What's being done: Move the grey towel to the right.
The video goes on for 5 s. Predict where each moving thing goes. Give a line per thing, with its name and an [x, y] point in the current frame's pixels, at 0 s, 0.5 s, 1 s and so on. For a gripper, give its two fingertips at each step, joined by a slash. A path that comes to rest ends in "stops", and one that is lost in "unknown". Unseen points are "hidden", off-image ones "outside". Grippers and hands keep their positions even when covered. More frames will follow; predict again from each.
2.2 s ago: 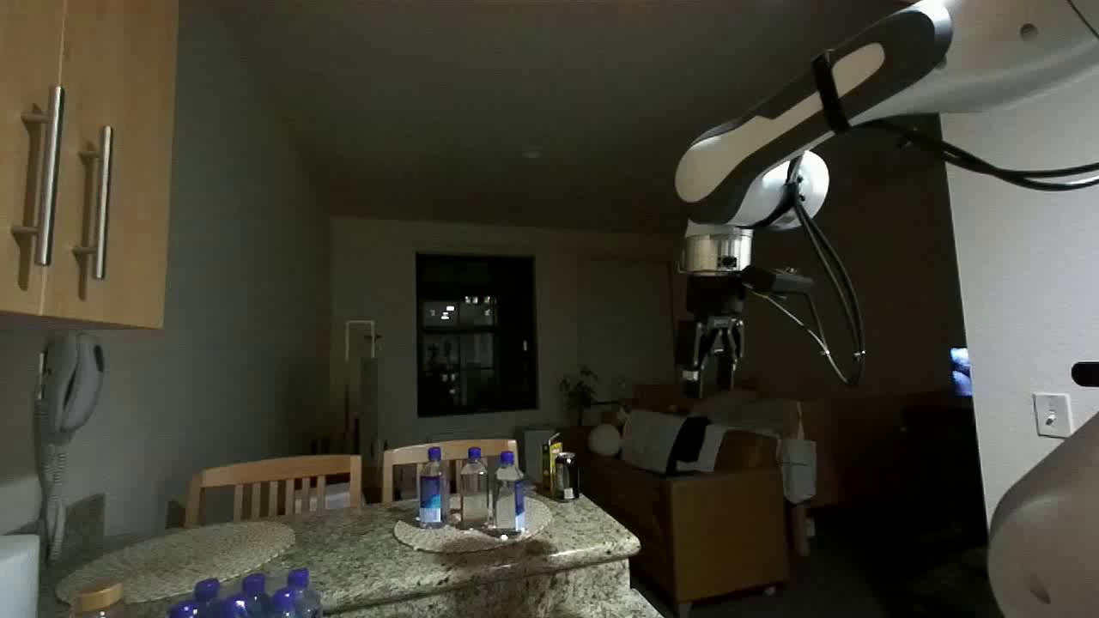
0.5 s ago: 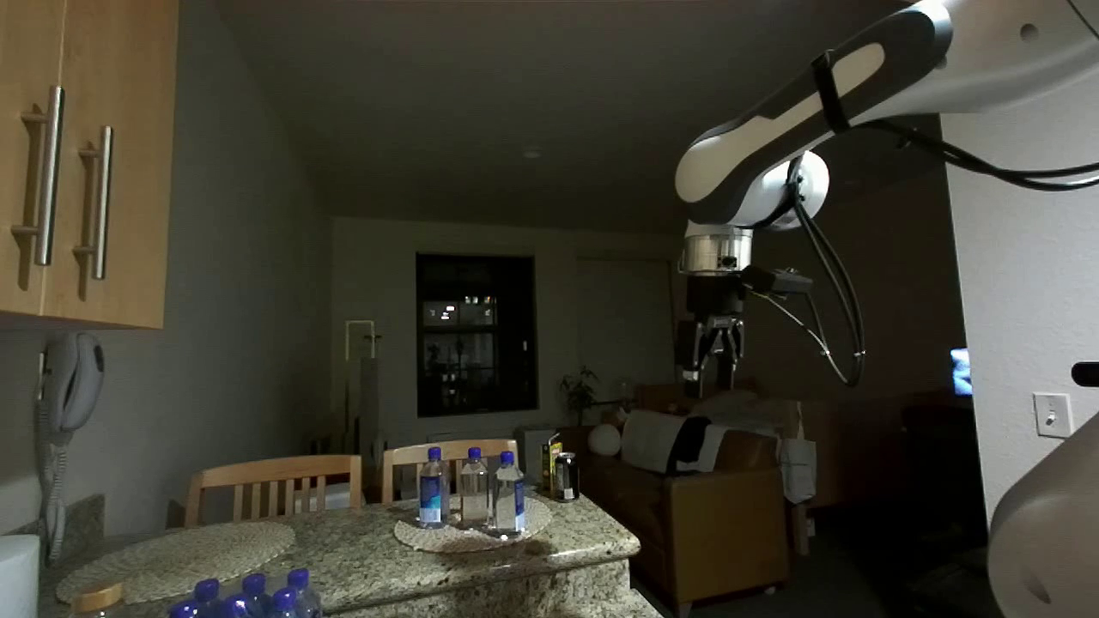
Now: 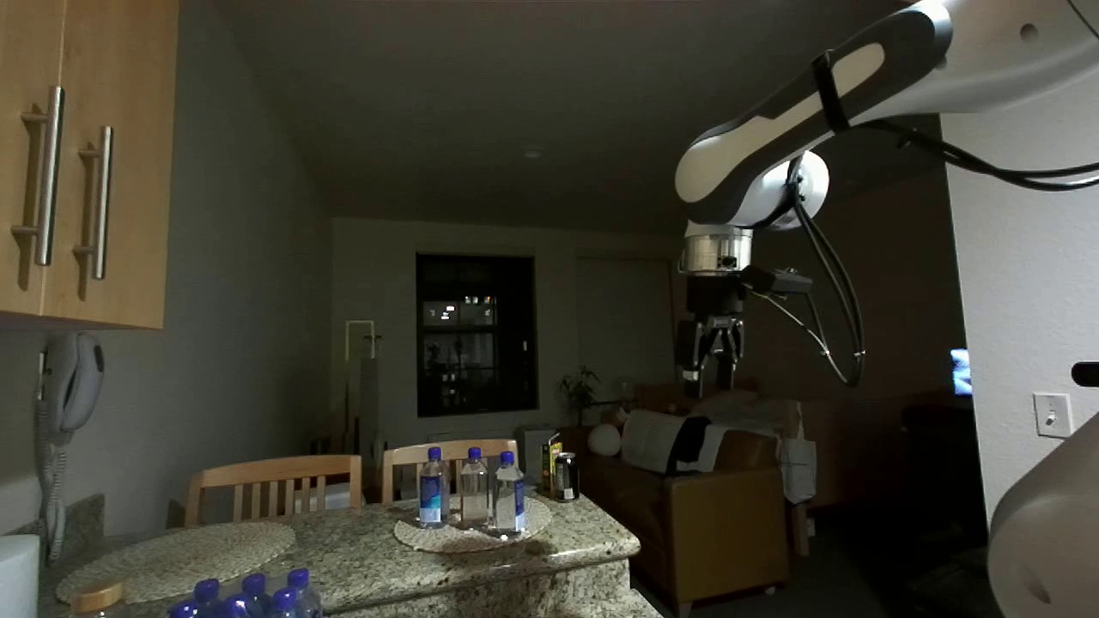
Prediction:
gripper: [725, 389]/[695, 398] [717, 390]/[688, 399] [702, 389]/[671, 398] [669, 392]/[635, 404] [626, 399]/[583, 412] [578, 407]/[520, 419] [516, 431]/[445, 446] [451, 475]/[373, 497] [441, 478]/[363, 500] [443, 485]/[364, 506] [440, 529]/[361, 554]

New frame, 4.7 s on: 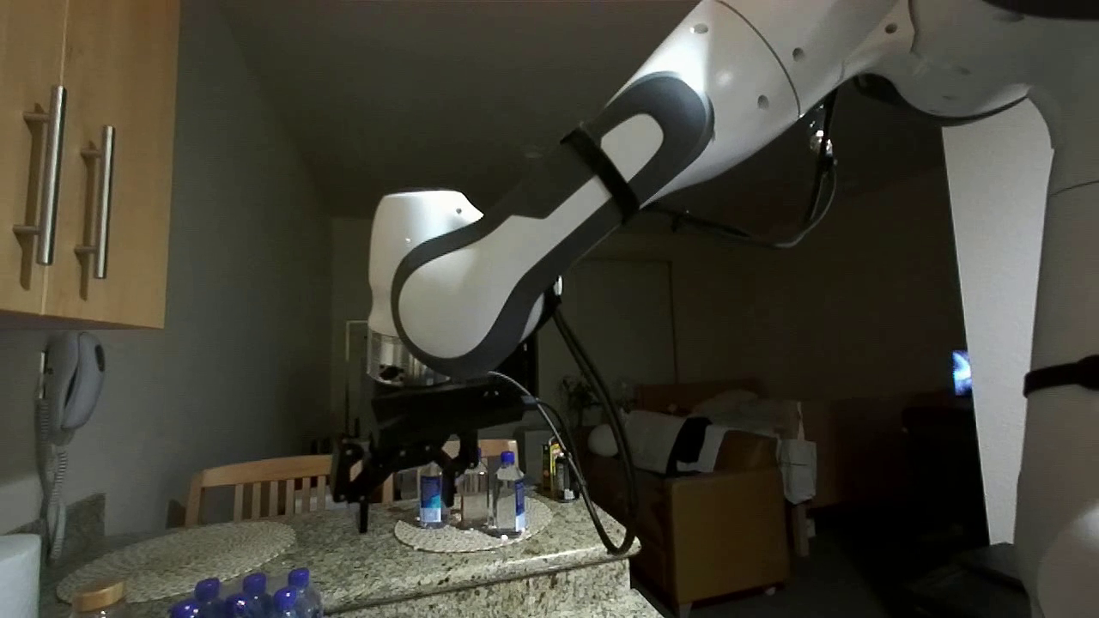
gripper: [445, 501]/[367, 523] [433, 554]/[354, 582] [427, 585]/[353, 614] [424, 594]/outside outside outside outside outside outside outside outside

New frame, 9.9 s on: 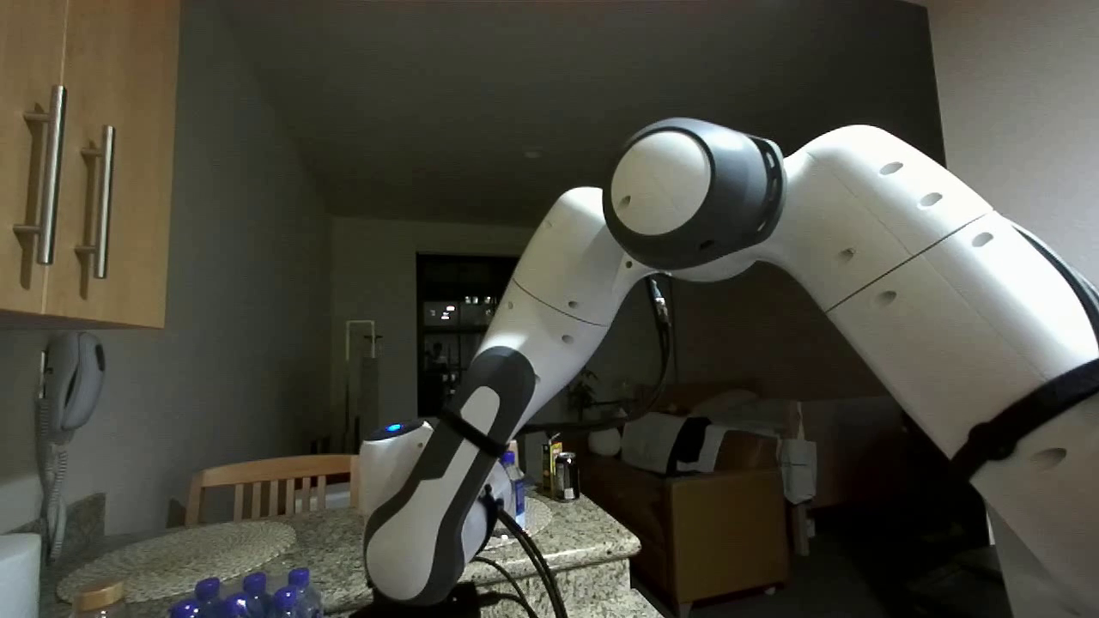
grey towel: hidden hidden hidden hidden hidden hidden hidden hidden [559, 593] [580, 581] [596, 581]
gripper: outside outside outside outside outside outside outside [551, 611]/[544, 607] [547, 561]/[541, 559] [569, 536]/[563, 534] [598, 557]/[593, 556]

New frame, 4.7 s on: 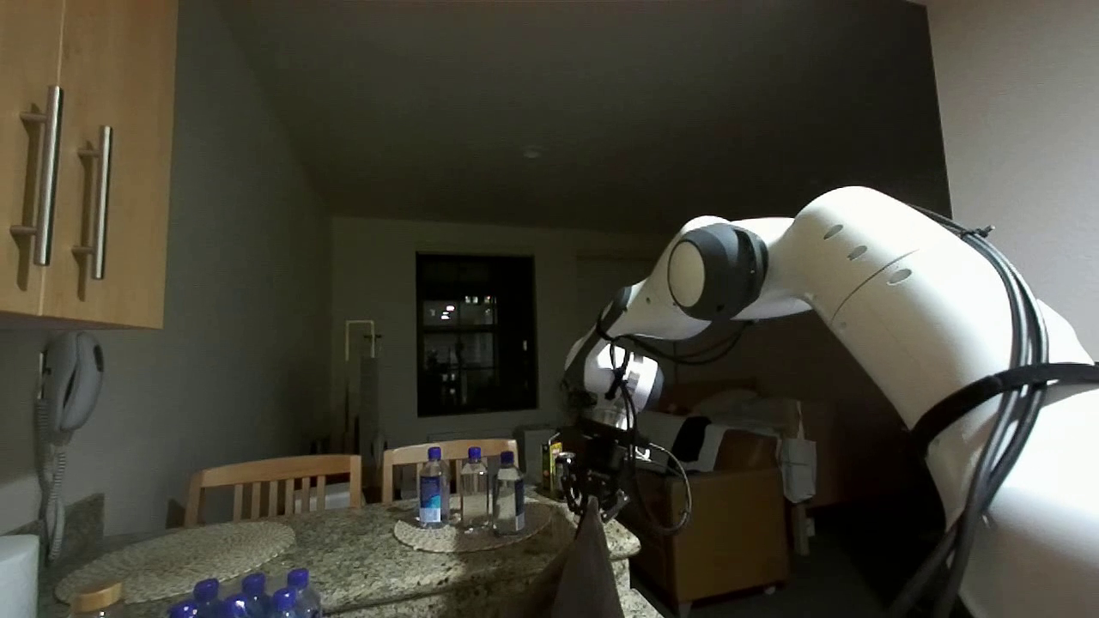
grey towel: [587, 577] [600, 584] [613, 591] [625, 598] [625, 611] stops
gripper: [584, 543]/[579, 541] [606, 553]/[601, 552] [624, 533]/[619, 532] [641, 529]/[623, 528] [653, 524]/[615, 522] [621, 487]/[579, 485] [530, 451]/[489, 449] [514, 424]/[476, 419] [508, 428]/[466, 425] [509, 427]/[464, 427] [539, 439]/[487, 443]

